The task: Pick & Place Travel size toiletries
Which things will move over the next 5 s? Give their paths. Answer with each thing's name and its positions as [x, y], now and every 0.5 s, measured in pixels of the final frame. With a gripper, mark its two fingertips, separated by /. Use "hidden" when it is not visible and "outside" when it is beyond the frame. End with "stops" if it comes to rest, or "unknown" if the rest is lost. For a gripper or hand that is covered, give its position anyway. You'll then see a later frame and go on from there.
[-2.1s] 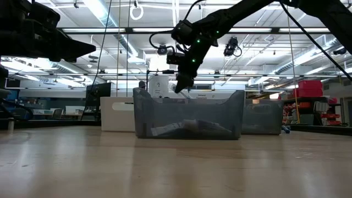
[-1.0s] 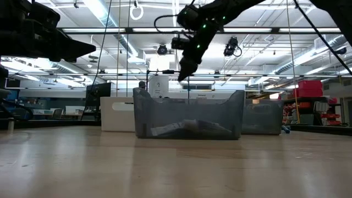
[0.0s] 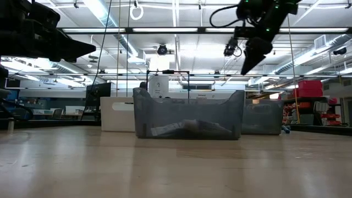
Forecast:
blue disposable razor: [284, 129] [284, 129] [284, 129] [284, 129] [284, 129] [284, 129] [284, 129] [284, 129] [285, 129] [287, 129] [284, 122]
robot's right gripper: [243, 74]/[242, 74] [264, 86]/[272, 87] [275, 104]/[292, 104] [275, 121]/[292, 120] [277, 129]/[292, 128] [277, 125]/[290, 124] [275, 129]/[290, 130] [278, 128]/[288, 129] [281, 130]/[288, 130] [284, 131]/[288, 131] [280, 124]/[284, 124]

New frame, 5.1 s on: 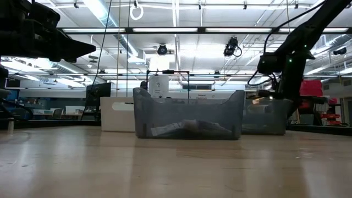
blue disposable razor: [284, 120] [281, 100] [274, 85] [247, 60] [223, 48] [209, 47] [203, 34] [197, 17] [196, 9] [195, 5] [192, 1]
robot's left gripper: [95, 49]/[94, 49] [95, 49]/[94, 49] [95, 49]/[94, 49] [95, 49]/[94, 49] [95, 49]/[94, 49] [95, 49]/[94, 49] [95, 49]/[94, 49] [95, 49]/[94, 49] [95, 41]/[94, 40] [91, 13]/[90, 11] [109, 10]/[109, 8]
robot's right gripper: [281, 121]/[284, 122] [279, 101]/[282, 101] [273, 85]/[276, 86] [242, 52]/[244, 53] [217, 42]/[218, 44] [204, 45]/[205, 46] [197, 28]/[197, 30] [193, 11]/[193, 13] [191, 2]/[191, 4] outside/[191, 2] outside

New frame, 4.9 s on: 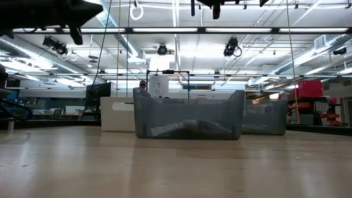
robot's left gripper: [102, 8]/[102, 7] [136, 8]/[136, 4] [168, 18]/[171, 5] [183, 9]/outside [183, 2]/outside [189, 7]/outside [190, 4]/outside [191, 1]/outside stops

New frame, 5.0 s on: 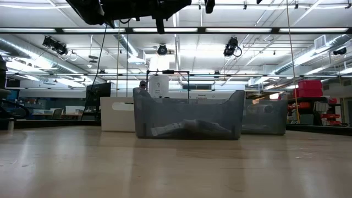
blue disposable razor: hidden hidden [174, 0] [158, 20] [153, 51] [151, 76] hidden hidden hidden hidden hidden
robot's left gripper: outside [188, 3]/[188, 1] [176, 9]/[176, 7] [153, 28]/[154, 27] [141, 63]/[142, 62] [139, 90]/[140, 89] [131, 114]/[133, 113] [129, 115]/[134, 113] [134, 107]/[141, 101] [155, 50]/[156, 48] [151, 6]/[151, 6]
robot's right gripper: outside outside outside outside [205, 5]/[205, 5] [206, 8]/[206, 8] [208, 12]/[208, 12] [208, 12]/[208, 12] [208, 11]/[208, 11] outside outside

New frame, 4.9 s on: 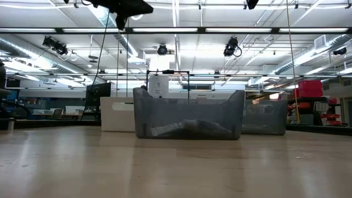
robot's left gripper: [153, 11]/[153, 11] [131, 7]/[131, 7] [104, 31]/[104, 31] [96, 44]/[96, 44] [91, 62]/[91, 62] [87, 68]/[86, 67] stops
robot's right gripper: outside outside outside outside outside outside outside outside outside [260, 3]/[260, 3] [284, 11]/[284, 11]

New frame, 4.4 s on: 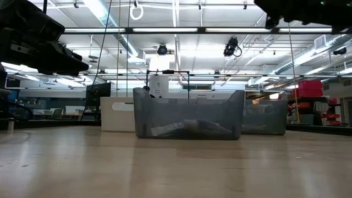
robot's right gripper: [253, 1]/[253, 1] [282, 6]/[282, 6] [272, 46]/[272, 46] [275, 59]/[275, 59] stops

